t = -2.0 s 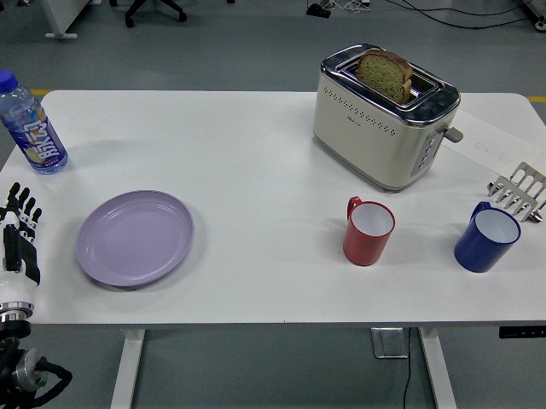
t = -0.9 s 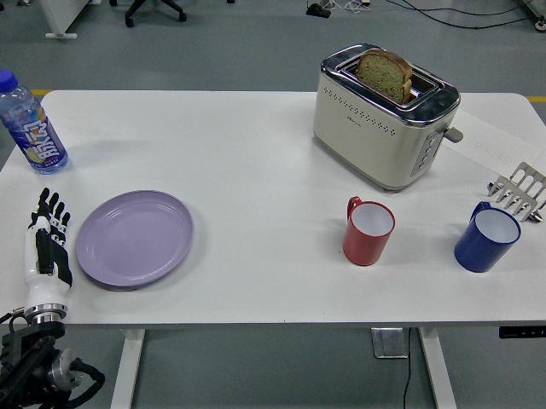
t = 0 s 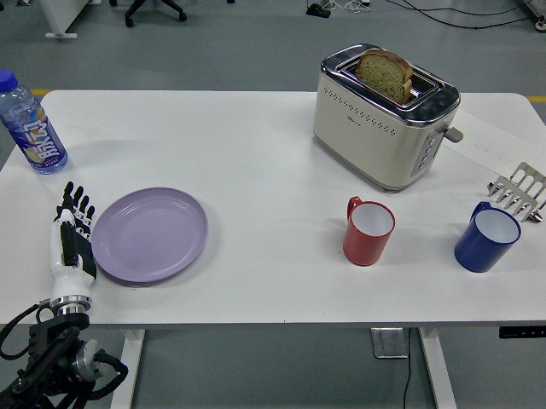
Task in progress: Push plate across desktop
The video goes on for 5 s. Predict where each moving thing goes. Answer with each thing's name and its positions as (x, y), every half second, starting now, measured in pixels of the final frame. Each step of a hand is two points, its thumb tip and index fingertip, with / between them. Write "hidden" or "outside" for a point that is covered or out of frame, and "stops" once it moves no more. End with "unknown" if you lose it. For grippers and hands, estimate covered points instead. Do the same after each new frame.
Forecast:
purple plate: (149, 235) (161, 233) (176, 231) (192, 228) (201, 226) (208, 226) (222, 225) (233, 227) (245, 228) (257, 228) (265, 228)
black and white robot hand: (68, 198)/(71, 183) (81, 196)/(84, 181) (98, 193)/(102, 179) (115, 189)/(120, 174) (125, 190)/(130, 175) (134, 190)/(140, 176) (147, 188)/(154, 172) (159, 189)/(167, 173) (172, 189)/(181, 173) (185, 190)/(194, 175) (193, 192)/(203, 176)

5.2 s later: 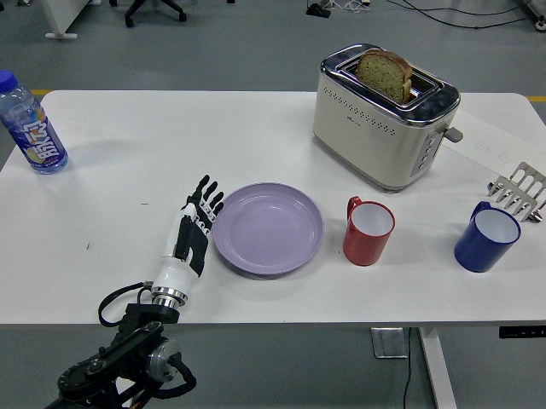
black and white robot hand: (197, 193)/(207, 176) (195, 184)/(205, 166) (151, 163)/(163, 144) outside outside outside outside outside outside outside (0, 189)/(6, 173)

